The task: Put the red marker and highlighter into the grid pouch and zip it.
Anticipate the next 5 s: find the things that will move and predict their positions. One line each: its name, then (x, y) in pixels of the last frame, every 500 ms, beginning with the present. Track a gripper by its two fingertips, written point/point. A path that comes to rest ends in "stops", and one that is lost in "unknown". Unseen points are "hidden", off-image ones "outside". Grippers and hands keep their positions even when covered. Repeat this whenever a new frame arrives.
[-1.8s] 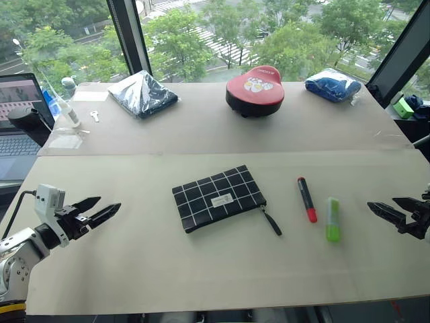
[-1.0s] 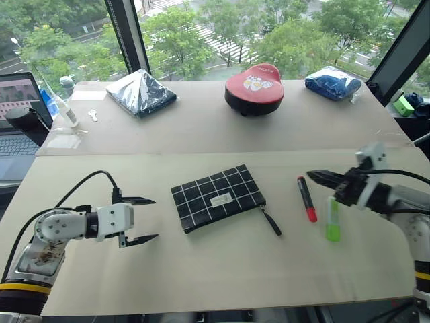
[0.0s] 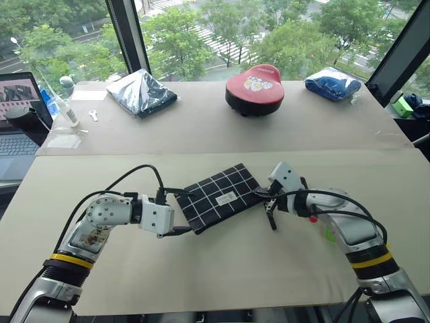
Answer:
black grid zipper pouch: (221, 198) (222, 199) (223, 200) (224, 200) (223, 190) (223, 177) (223, 172) (224, 172) (225, 172) (224, 172) (221, 170)
left gripper: (196, 195)/(193, 229) (206, 200)/(201, 233) (211, 205)/(208, 230) (216, 210)/(215, 228) (218, 204)/(216, 213) (218, 190)/(216, 196) (218, 185)/(217, 189) (219, 185)/(218, 189) (220, 185)/(219, 189) (219, 185)/(218, 189) (216, 185)/(215, 189)
right gripper: (256, 190)/(252, 192) (258, 192)/(254, 193) (259, 192)/(255, 193) (260, 192)/(256, 194) (268, 187)/(260, 192) (277, 181)/(264, 189) (274, 174)/(260, 184) (265, 171)/(255, 177) (245, 177)/(241, 181) (233, 180)/(229, 188) (232, 178)/(224, 193)

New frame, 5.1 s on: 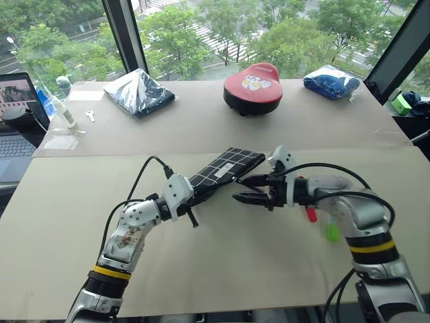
black grid zipper pouch: (222, 171) (232, 172) (241, 174) (242, 174) (243, 174) (242, 174) (241, 176) (237, 173) (236, 176) (232, 176) (229, 175)
green highlighter: (333, 219) (333, 219) (333, 219) (337, 222) (343, 201) (325, 181) (298, 178) (290, 178) (294, 178) hidden hidden
left gripper: (218, 186)/(216, 190) (225, 186)/(223, 190) (232, 186)/(230, 190) (232, 184)/(231, 188) (230, 181)/(230, 185) (229, 180)/(229, 184) (228, 184)/(228, 188) (228, 186)/(227, 190) (226, 188)/(225, 192) stops
right gripper: (240, 180)/(232, 196) (299, 191)/(282, 201) (357, 203)/(331, 206) (350, 215)/(326, 217) (346, 196)/(332, 198) (322, 175)/(316, 183) (294, 171)/(289, 184) (286, 172)/(282, 184) (290, 171)/(286, 184) (264, 173)/(261, 185) (239, 176)/(236, 186)

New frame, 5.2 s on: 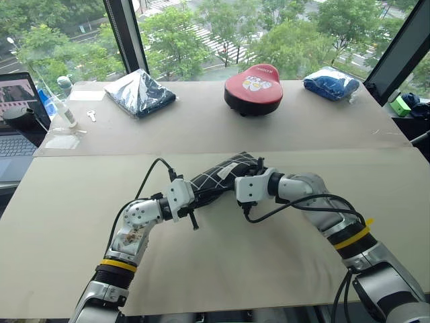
black grid zipper pouch: (227, 175) (230, 176) (232, 174) (234, 176) (234, 176) (234, 176) (236, 176) (236, 176) (232, 178) (230, 174) (233, 174)
red and black marker: hidden (307, 200) (307, 200) (308, 199) (313, 193) (322, 178) (303, 170) hidden hidden hidden hidden
right gripper: (228, 177)/(226, 186) (232, 168)/(230, 188) (299, 150)/(284, 172) (318, 186)/(300, 201) (318, 183)/(301, 194) (319, 171)/(311, 176) (290, 164)/(287, 172) (260, 168)/(258, 175) (234, 175)/(233, 185) (252, 148)/(252, 168) (268, 159)/(263, 178)

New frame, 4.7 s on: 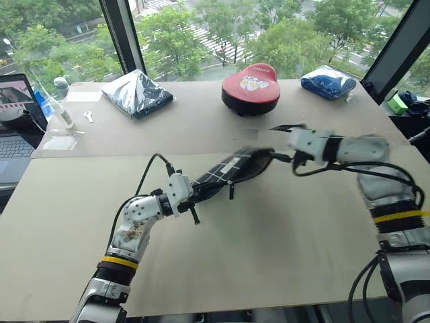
black grid zipper pouch: (230, 172) (235, 176) (236, 174) (236, 173) (241, 176) (245, 179) (246, 179) (244, 178) (245, 185) (245, 193) (242, 197)
left gripper: (223, 184)/(222, 188) (224, 185)/(224, 189) (225, 181)/(224, 185) (225, 179)/(224, 183) (227, 182)/(226, 186) (228, 183)/(227, 187) (228, 183)/(228, 187) (227, 184)/(227, 188) (228, 192)/(227, 195) (201, 193)/(205, 198) (155, 189)/(165, 197)
right gripper: (269, 129)/(267, 153) (268, 179)/(260, 195) (240, 186)/(232, 197) (228, 183)/(223, 189) (246, 186)/(243, 189) (275, 185)/(271, 187) (289, 183)/(285, 185) (304, 179)/(296, 185) (324, 181)/(313, 191) (329, 186)/(318, 197) (326, 190)/(315, 202)

